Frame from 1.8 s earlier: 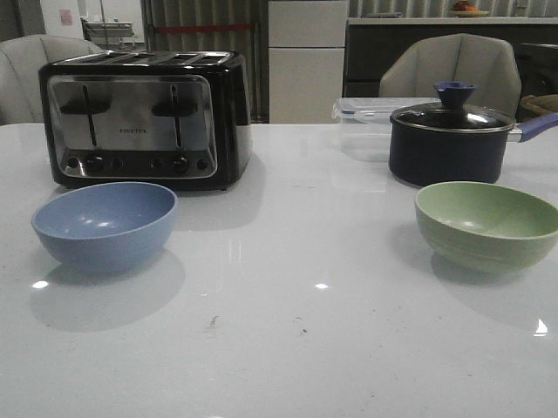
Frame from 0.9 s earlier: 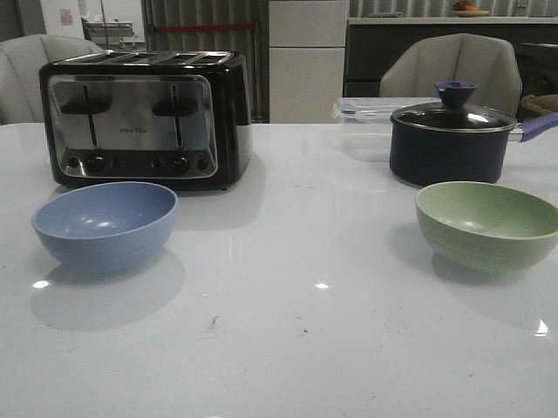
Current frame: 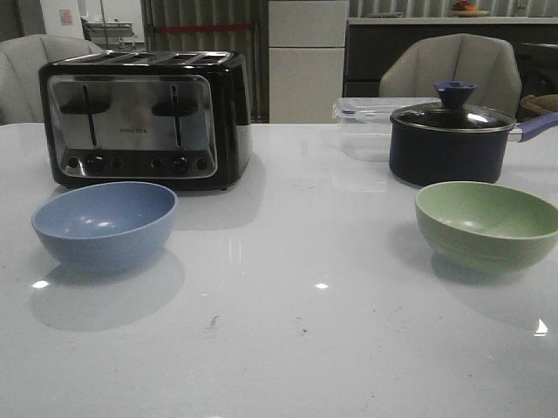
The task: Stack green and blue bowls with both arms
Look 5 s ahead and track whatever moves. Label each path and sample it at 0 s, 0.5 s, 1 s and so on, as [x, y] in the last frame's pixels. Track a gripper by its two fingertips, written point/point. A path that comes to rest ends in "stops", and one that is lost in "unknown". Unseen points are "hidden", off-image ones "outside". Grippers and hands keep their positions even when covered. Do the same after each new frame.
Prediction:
green bowl: [488, 227] [488, 227] [488, 227] [488, 227] [488, 227] [482, 219] [452, 182] [378, 193] [297, 243] [287, 257] [277, 272]
robot's right gripper: outside outside outside outside [547, 180]/outside [519, 235]/outside [539, 203]/outside [413, 180]/[432, 178] [324, 248]/[343, 247] [317, 196]/[355, 191] [423, 97]/[470, 89]

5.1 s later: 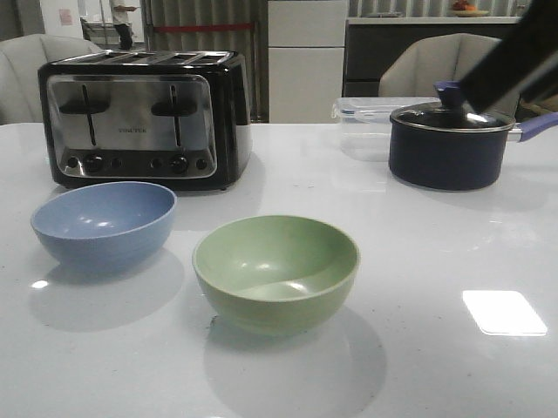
blue bowl: [105, 226] [105, 226] [105, 226] [105, 226] [98, 226] [146, 170] [231, 169] [276, 234] [276, 248] stops
robot's left gripper: outside outside outside [7, 225]/[66, 225] [45, 237]/[64, 236] [73, 151]/[85, 151] [202, 151]/[214, 152] [223, 223]/[234, 225] [215, 232]/[244, 238] [170, 119]/[203, 125] outside/[16, 55]
robot's right gripper: [463, 110]/[511, 100] outside stops

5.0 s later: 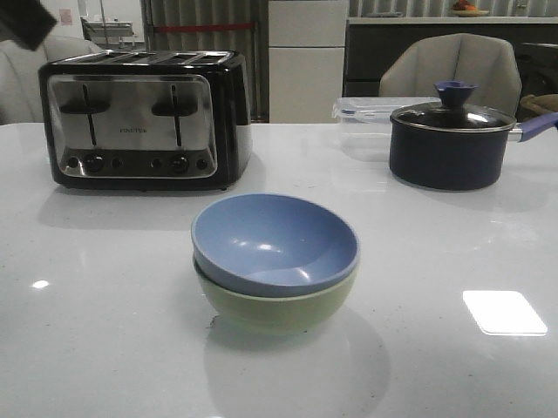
robot's left gripper: outside/[17, 55] outside outside outside outside outside outside outside stops

